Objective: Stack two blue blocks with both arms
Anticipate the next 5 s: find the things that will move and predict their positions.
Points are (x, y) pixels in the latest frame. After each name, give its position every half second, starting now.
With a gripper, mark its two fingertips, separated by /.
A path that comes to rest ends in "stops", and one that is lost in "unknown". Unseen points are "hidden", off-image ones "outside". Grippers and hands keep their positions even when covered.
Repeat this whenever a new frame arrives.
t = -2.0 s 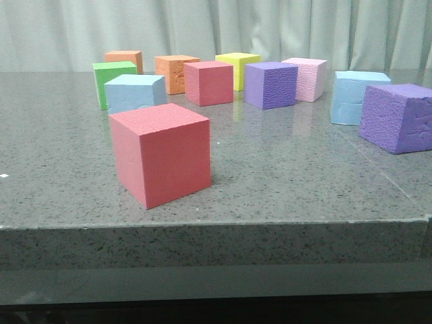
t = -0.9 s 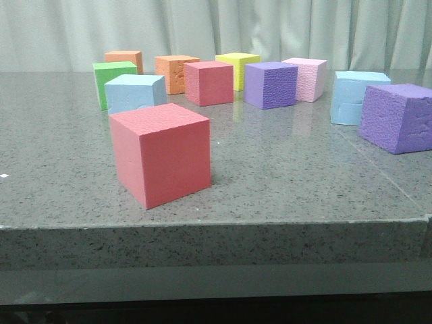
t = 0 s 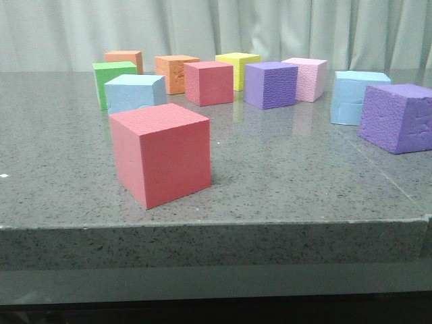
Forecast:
robot's right gripper: outside outside outside outside outside outside outside outside outside outside (329, 63)/(380, 74)

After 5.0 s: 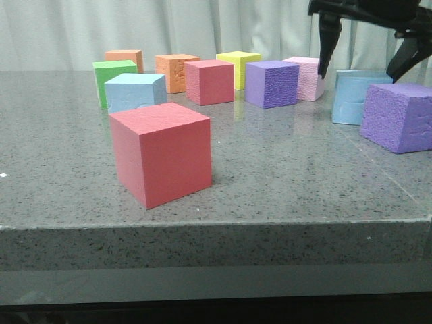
light blue foam block: (360, 98) (340, 86) (320, 75) (267, 88) (251, 101) (241, 109) stops
robot's right gripper: (329, 64)/(380, 75) (334, 72)/(372, 80) (306, 45)/(345, 53) (219, 75)/(259, 81) (213, 81)/(258, 87) (216, 29)/(257, 37) outside outside outside outside outside

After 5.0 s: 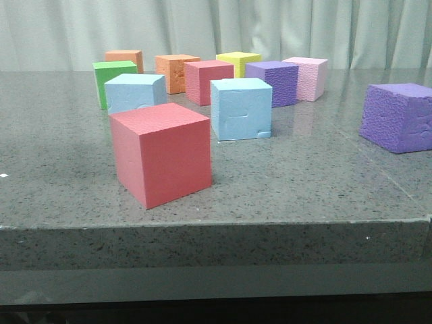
light blue foam block: (136, 101) (136, 101) (136, 101) (138, 82) (139, 64) (169, 59) (206, 58) (235, 58) stops
robot's left gripper: outside (103, 15)/(154, 16) (109, 68)/(159, 70) (116, 83)/(154, 85) (117, 53)/(148, 53) (151, 13)/(184, 10) (204, 18)/(239, 14) (211, 35)/(246, 32) (214, 13)/(261, 6) outside outside

